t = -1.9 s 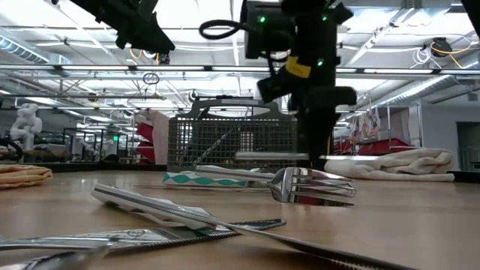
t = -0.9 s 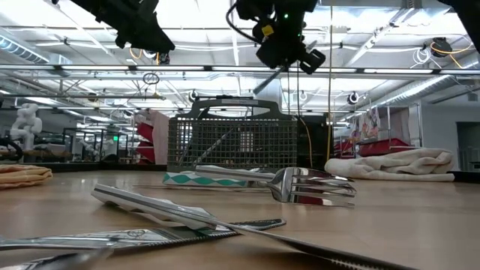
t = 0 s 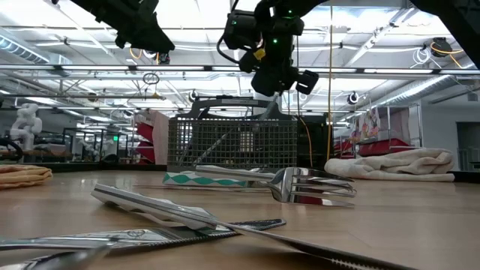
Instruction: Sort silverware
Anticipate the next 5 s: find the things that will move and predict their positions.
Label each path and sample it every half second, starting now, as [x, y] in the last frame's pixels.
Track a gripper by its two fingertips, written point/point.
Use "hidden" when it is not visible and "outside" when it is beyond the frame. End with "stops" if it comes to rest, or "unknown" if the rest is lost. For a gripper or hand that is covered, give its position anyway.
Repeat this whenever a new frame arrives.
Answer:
white-handled knife: [275, 100] [270, 116] [265, 131] [262, 141] stops
robot's left gripper: [170, 51]/[176, 48] [174, 50]/[178, 46] [193, 71]/[196, 66] [225, 111]/[224, 110] [225, 148]/[222, 149] [230, 157]/[228, 159] [230, 166]/[227, 168] [225, 189]/[224, 189] [233, 161]/[233, 161] [252, 64]/[253, 63] [219, 74]/[221, 74]
robot's right gripper: [280, 95]/[275, 93] [279, 86]/[271, 79] [284, 17]/[284, 8] outside outside outside stops

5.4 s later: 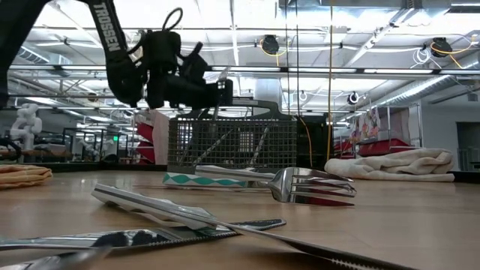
white-handled spoon: [219, 100] [217, 128] [217, 143] [217, 143] [217, 143] [217, 143] [217, 143] [217, 143] hidden hidden [217, 143]
green-patterned fork: [261, 184] [261, 184] [261, 184] [261, 184] [261, 184] [261, 184] [261, 184] [261, 184] [261, 184] [257, 183] [250, 148]
white-handled fork: [274, 176] [274, 176] [274, 176] [274, 176] [274, 176] [274, 176] [274, 176] [274, 176] [274, 176] [276, 178] [287, 154]
robot's left gripper: [223, 99]/[224, 99] [220, 110]/[226, 110] [222, 92]/[229, 91] [223, 34]/[224, 29] [207, 62]/[199, 52] [225, 89]/[212, 80] [234, 142]/[222, 139] [232, 157]/[219, 156] [237, 197]/[222, 199] [234, 193]/[231, 193] [236, 153]/[234, 153]

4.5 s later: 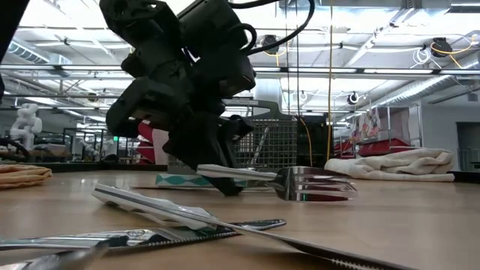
green-patterned fork: [257, 183] [250, 148] [201, 128] [186, 96] [190, 67] [200, 52] [251, 44] [242, 38] [224, 66] [224, 90] [224, 111]
white-handled fork: [276, 178] [287, 154] [285, 169] [296, 180] [304, 181] stops
robot's left gripper: [234, 193]/[231, 193] [236, 153]/[234, 153] [196, 128]/[194, 128] [179, 115]/[178, 116] [206, 27]/[208, 28] [191, 57]/[193, 57] [281, 29]/[283, 28] [251, 29]/[253, 28] [225, 65]/[227, 64] [228, 86]/[229, 86] [226, 93]/[233, 92]

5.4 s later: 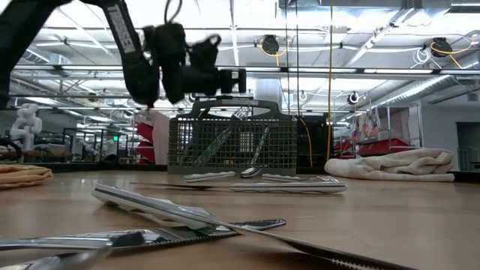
robot's left gripper: [229, 80]/[236, 80] [260, 43]/[263, 38] [224, 64]/[218, 54] [222, 140]/[213, 137] [229, 164]/[221, 163] [229, 166]/[224, 162] [246, 148]/[243, 141] [267, 137]/[270, 133] [265, 137]/[269, 126] [228, 162]/[220, 155] [227, 190]/[216, 192]

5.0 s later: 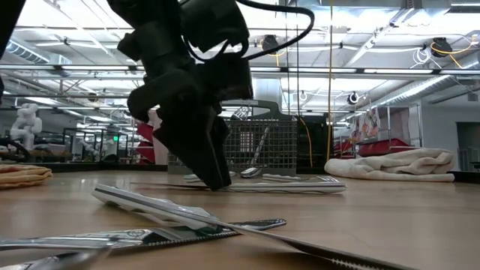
white-handled knife: [240, 187] [247, 186] [226, 183] [211, 183] [205, 183] [205, 183] [217, 183] [176, 184] [176, 184] [176, 184] [173, 181]
robot's left gripper: [227, 190]/[216, 192] [212, 227]/[211, 228] [199, 177]/[199, 177] [195, 150]/[195, 150] [215, 157]/[204, 157] [195, 207]/[180, 215] [194, 204]/[193, 204] [164, 141]/[164, 141] [197, 165]/[180, 163] [183, 220]/[166, 226] [172, 209]/[169, 210]

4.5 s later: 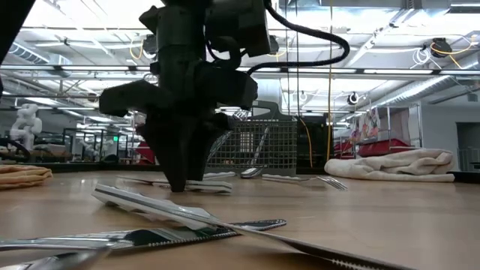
white-handled knife: [176, 184] [173, 181] [144, 154] [163, 128] [195, 109] [228, 92] [253, 77] [251, 78] [249, 79] [246, 102] [244, 117]
robot's left gripper: [183, 220]/[166, 226] [172, 209]/[169, 210] [119, 145]/[117, 145] [159, 127]/[158, 127] [180, 102]/[179, 102] [248, 84]/[247, 84] [261, 83]/[260, 84] [258, 81]/[257, 82] [257, 82]/[256, 83] [254, 97]/[253, 98] [250, 109]/[249, 110]

